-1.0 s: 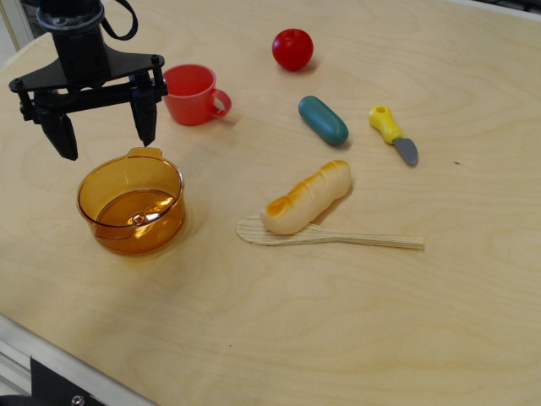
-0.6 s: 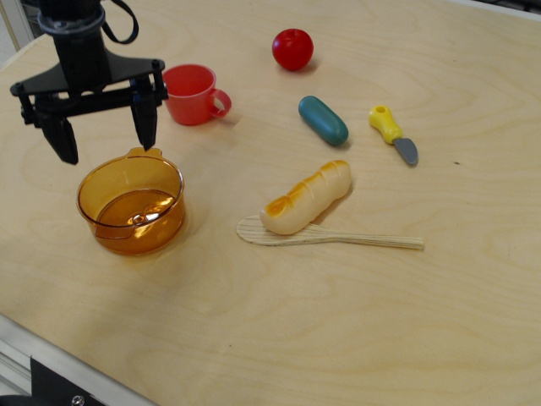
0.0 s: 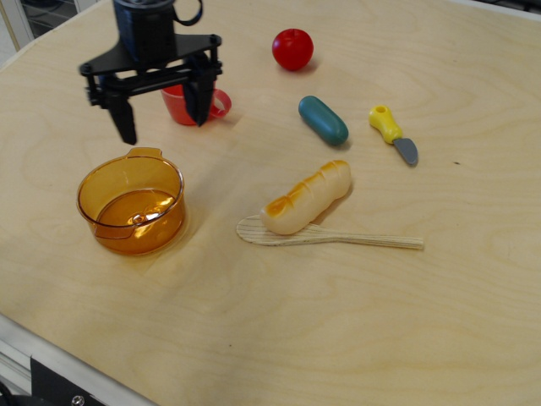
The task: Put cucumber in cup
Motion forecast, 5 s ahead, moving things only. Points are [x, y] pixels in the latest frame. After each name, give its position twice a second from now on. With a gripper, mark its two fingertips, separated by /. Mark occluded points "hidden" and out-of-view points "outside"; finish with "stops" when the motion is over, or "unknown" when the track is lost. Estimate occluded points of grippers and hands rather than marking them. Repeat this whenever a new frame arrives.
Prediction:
teal toy cucumber: [323, 120] [323, 120] [323, 120] [323, 120] [323, 120] [323, 119] [308, 118] [225, 89] [198, 73] [208, 64] [191, 90]
black robot gripper: [131, 143]/[200, 125] [221, 138]/[276, 113] [290, 137]/[339, 111] [298, 135]/[343, 112] [314, 143]/[358, 123] [330, 146]/[355, 136] [317, 145]/[341, 135] [240, 116]/[261, 101] [216, 99]/[238, 81] [226, 87]/[245, 71] [213, 87]/[245, 59]

